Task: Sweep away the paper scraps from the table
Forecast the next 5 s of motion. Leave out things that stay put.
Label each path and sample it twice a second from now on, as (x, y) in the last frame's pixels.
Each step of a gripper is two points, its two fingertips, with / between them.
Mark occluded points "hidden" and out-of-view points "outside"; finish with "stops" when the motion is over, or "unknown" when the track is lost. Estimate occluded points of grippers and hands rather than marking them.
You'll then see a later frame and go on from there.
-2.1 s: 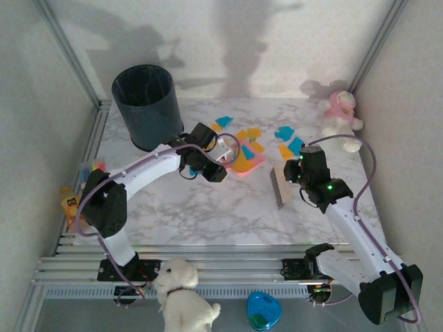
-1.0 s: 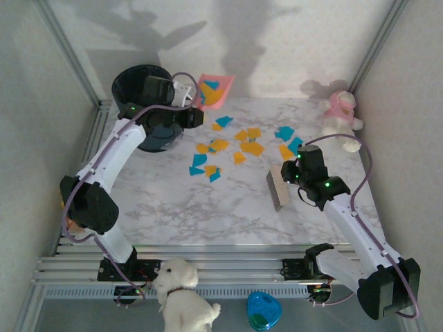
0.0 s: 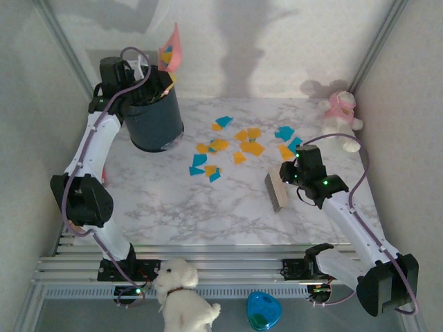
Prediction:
pink dustpan: (169, 55) (167, 59) (163, 67) (157, 67) (150, 66) (147, 61) (158, 52) (176, 72) (184, 95) (178, 107) (179, 110)
wooden hand brush: (278, 187) (278, 187) (278, 187) (278, 187) (278, 187) (278, 187) (275, 186) (261, 179) (238, 168) (210, 157) (208, 160)
large orange paper scrap: (166, 57) (162, 66) hidden hidden hidden hidden hidden hidden hidden hidden hidden
robot's left gripper: (173, 83)/(175, 80) (172, 85)/(173, 80) (170, 91)/(170, 86) (166, 86)/(164, 81) (162, 84)/(159, 79) (160, 80)/(156, 75) (166, 77)/(167, 72) (184, 102)/(189, 100) (176, 126)/(182, 126) (169, 136)/(175, 136) (169, 138)/(175, 139)
robot's right gripper: (285, 169)/(290, 170) (284, 168)/(290, 170) (284, 169)/(290, 170) (284, 169)/(290, 170) (284, 169)/(289, 170) (284, 169)/(289, 170) (282, 168)/(287, 169) (273, 161)/(277, 163) (248, 146)/(252, 148) (219, 135)/(223, 136) (215, 138)/(219, 140)

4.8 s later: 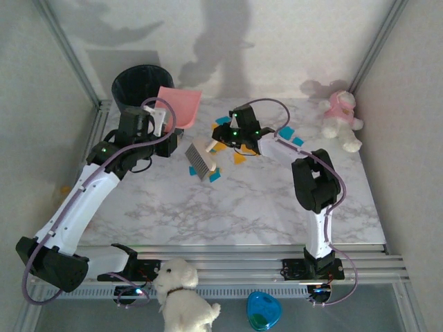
pink dustpan: (177, 109) (181, 112) (188, 116) (198, 124) (212, 145) (218, 165) (222, 184) (225, 196) (226, 195) stops
wooden hand brush: (204, 158) (217, 164) (237, 170) (252, 172) (261, 169) (267, 169) (273, 171) (275, 171) (272, 173) (268, 175) (262, 176)
blue paper scrap: (196, 171) (206, 175) (226, 180) (243, 185) (246, 185) (246, 185) (246, 185) (246, 185) (246, 185) (246, 185) (243, 188)
orange paper scrap: (210, 170) hidden hidden hidden (258, 181) (258, 181) (258, 181) (258, 181) (258, 181) (258, 181) (253, 184)
blue paper scrap: (215, 176) hidden hidden (259, 187) stops
robot's left gripper: (169, 137)/(175, 138) (170, 140)/(176, 141) (176, 143)/(182, 145) (182, 149)/(188, 151) (190, 165)/(194, 169) (196, 186)/(200, 190) (199, 201)/(201, 205) (201, 200)/(204, 205) stops
robot's right gripper: (214, 136)/(217, 138) (224, 142)/(229, 144) (245, 148)/(249, 149) (256, 151)/(262, 151) (264, 145)/(270, 146) (279, 152)/(284, 153) (279, 152)/(284, 153) (273, 147)/(278, 147) (268, 151)/(274, 151) (261, 154)/(267, 153) (253, 158)/(259, 157)

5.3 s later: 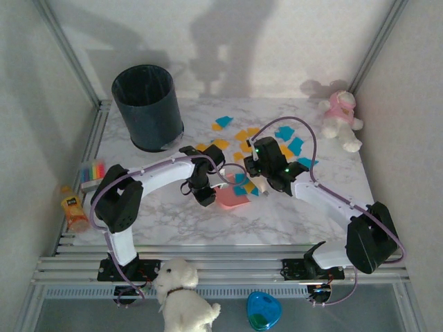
wooden hand brush: (258, 177) (255, 175) (260, 179) (256, 180) (252, 179) (249, 178) (253, 178) (282, 177) (305, 174) (308, 173) (295, 177)
blue paper scrap: (239, 191) (235, 194) (235, 194) (235, 194) (233, 195) (231, 196) stops
orange paper scrap: (249, 187) (244, 190) (244, 190) (243, 190) (241, 191) (239, 191) stops
blue paper scrap: (253, 190) (248, 194) (248, 194) (248, 194) (246, 194) (243, 194) stops
large blue paper scrap: (306, 164) (306, 164) (306, 164) (306, 164) (306, 164) (306, 164) (306, 164) (306, 164) (306, 164) (304, 164) (292, 170)
robot's right gripper: (248, 161)/(253, 159) (252, 158)/(257, 157) (259, 159)/(265, 159) (253, 161)/(258, 161) (248, 160)/(253, 160) (247, 160)/(253, 160) (252, 160)/(257, 160) (284, 154)/(290, 155) (314, 153)/(320, 155) (311, 148)/(317, 150) (298, 155)/(303, 156)

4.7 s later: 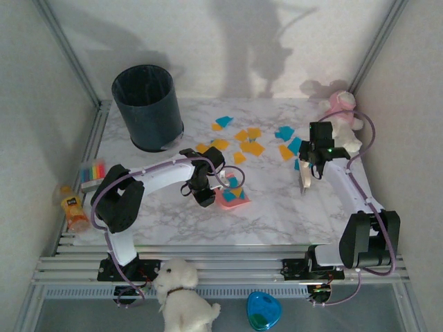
pink dustpan: (230, 191) (230, 191) (230, 191) (231, 190) (232, 190) (234, 188) (236, 188) stops
wooden hand brush: (305, 174) (289, 179) (277, 182) (278, 178) (284, 173) (283, 173) (273, 175) (262, 177) (257, 178) stops
large blue paper scrap: (303, 165) (285, 174) (268, 180) (259, 181) (260, 181) (260, 181) (258, 181) (249, 182) (242, 183) (237, 186) (236, 185)
robot's left gripper: (205, 199)/(207, 203) (205, 199)/(207, 203) (205, 198)/(208, 202) (206, 197)/(209, 202) (208, 197)/(210, 201) (210, 195)/(212, 200) (211, 195)/(213, 199) stops
robot's right gripper: (307, 151)/(313, 152) (288, 158)/(294, 159) (273, 161)/(278, 161) (276, 155)/(282, 155) (285, 151)/(290, 151) (278, 153)/(284, 153) (264, 159)/(269, 158) (252, 159)/(257, 158) (249, 160)/(254, 159) (249, 160)/(254, 160) (253, 160)/(259, 160)

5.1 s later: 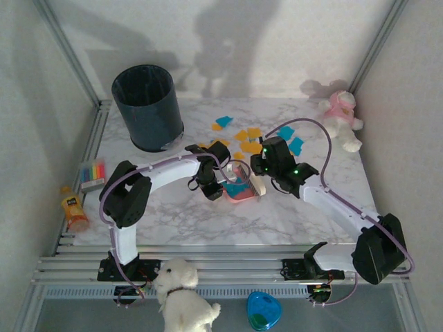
pink dustpan: (237, 185) (236, 173) (231, 146) (219, 117) (199, 97) (169, 75) (164, 70) (162, 64) (155, 60) (148, 60) (146, 62)
wooden hand brush: (254, 178) (267, 174) (279, 175) (279, 176) (279, 177) (279, 178) stops
blue paper scrap: (235, 180) (233, 168) (228, 140) (216, 112) (196, 94) (167, 75) hidden hidden hidden hidden hidden
blue paper scrap: (231, 192) (230, 180) (226, 154) (215, 127) (196, 106) (167, 85) hidden hidden hidden hidden hidden
blue paper scrap: (239, 188) (238, 176) (233, 149) (220, 121) (200, 101) (170, 80) hidden hidden hidden hidden hidden
large blue paper scrap: (236, 185) (235, 173) (231, 145) (218, 116) (198, 96) (169, 77) (163, 73) hidden hidden hidden hidden
robot's left gripper: (213, 192)/(216, 196) (212, 183)/(215, 188) (211, 163)/(215, 167) (201, 139)/(205, 141) (189, 121)/(192, 122) (169, 105)/(171, 104) (166, 98)/(168, 96) (166, 92)/(167, 88) (163, 84)/(162, 79) (160, 83)/(157, 79) (158, 83)/(154, 79)
robot's right gripper: (254, 160)/(260, 159) (272, 152)/(277, 153) (281, 157)/(287, 158) (281, 157)/(287, 158) (281, 158)/(287, 159) (281, 159)/(287, 160) stops

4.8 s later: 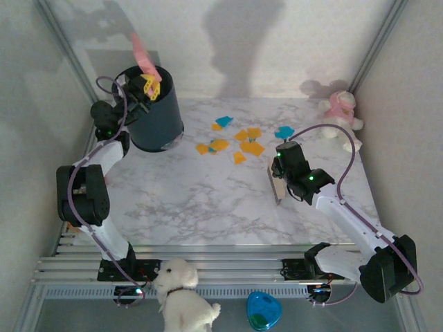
pink dustpan: (145, 61) (148, 64) (166, 78) (184, 91) (197, 112) (203, 123) (205, 125) (210, 130) (215, 135) (218, 139) (218, 142)
wooden hand brush: (278, 181) (278, 181) (271, 170) (264, 160) (256, 142) (253, 134) (257, 142) (265, 156) (268, 153) (265, 140) (262, 131)
orange paper scrap: (239, 158) (239, 158) (239, 158) (239, 158) (239, 158) (239, 158) (241, 162) (249, 176) (254, 185) stops
orange paper scrap: (241, 136) (241, 136) (241, 136) (241, 136) (241, 136) (241, 136) (243, 140) (251, 153) (256, 161) stops
orange paper scrap: (246, 147) (246, 147) (246, 147) (246, 147) (246, 147) hidden (250, 154) (257, 165) (263, 174) (266, 177) (266, 177)
orange paper scrap: (256, 148) (256, 148) (256, 148) (256, 148) (256, 148) (256, 148) hidden hidden hidden (273, 172) (273, 172)
robot's left gripper: (158, 83)/(155, 78) (160, 86)/(158, 81) (165, 83)/(169, 80) (178, 114)/(184, 114) (185, 144)/(190, 146) (187, 147)/(192, 150) (186, 149)/(192, 152) (190, 154)/(195, 157) (195, 157)/(200, 160) (197, 163)/(202, 166) (197, 164)/(202, 167)
robot's right gripper: (280, 161)/(285, 162) (280, 161)/(285, 162) (278, 158)/(283, 159) (275, 144)/(280, 146) (271, 122)/(274, 125) (268, 119)/(271, 122) (274, 126)/(277, 130) (282, 141)/(286, 144) (287, 145)/(291, 147) (281, 119)/(285, 122) (279, 118)/(282, 121)

